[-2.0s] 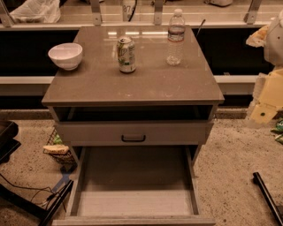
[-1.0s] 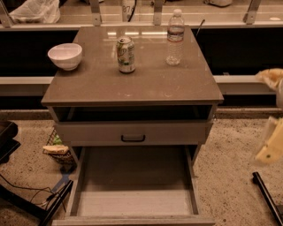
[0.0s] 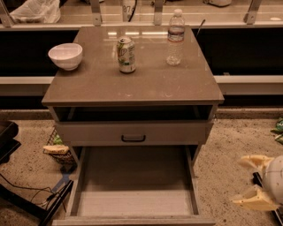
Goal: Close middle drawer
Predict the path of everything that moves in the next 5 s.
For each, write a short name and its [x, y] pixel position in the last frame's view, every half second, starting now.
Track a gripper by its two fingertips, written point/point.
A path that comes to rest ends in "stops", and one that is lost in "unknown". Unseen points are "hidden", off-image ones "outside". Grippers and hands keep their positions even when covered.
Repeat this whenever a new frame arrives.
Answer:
robot gripper: [239, 162]/[231, 200] [226, 189]/[223, 201] [217, 207]/[217, 211] [215, 218]/[214, 222] [210, 222]/[210, 224] [206, 224]/[206, 224] outside outside outside [172, 224]/[172, 224] [158, 224]/[158, 224]

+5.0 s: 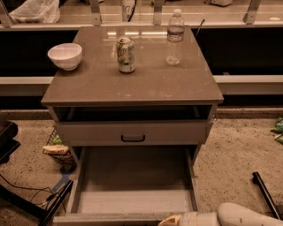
robot gripper: [158, 224]/[158, 224] [154, 223]/[154, 224] [153, 222]/[153, 224] [153, 219]/[153, 222] [149, 211]/[149, 214] [148, 209]/[148, 212] [148, 209]/[148, 213] [150, 216]/[150, 219] [155, 224]/[155, 224] [156, 221]/[156, 223] [158, 217]/[158, 220]

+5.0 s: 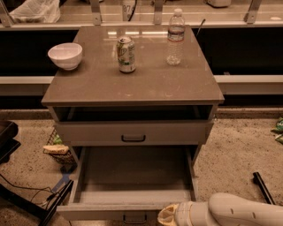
gray drawer with black handle: [135, 180] [135, 175] [135, 171] [135, 163] [135, 161] [135, 158] [135, 156] stops
robot gripper: [158, 217]/[158, 220] [156, 208]/[156, 211] [153, 199]/[153, 202] [153, 192]/[153, 195] [148, 179]/[148, 182] [146, 173]/[146, 175] [145, 169]/[145, 172] [145, 165]/[145, 168] [144, 166]/[144, 169] [142, 163]/[142, 166] [142, 162]/[142, 166]

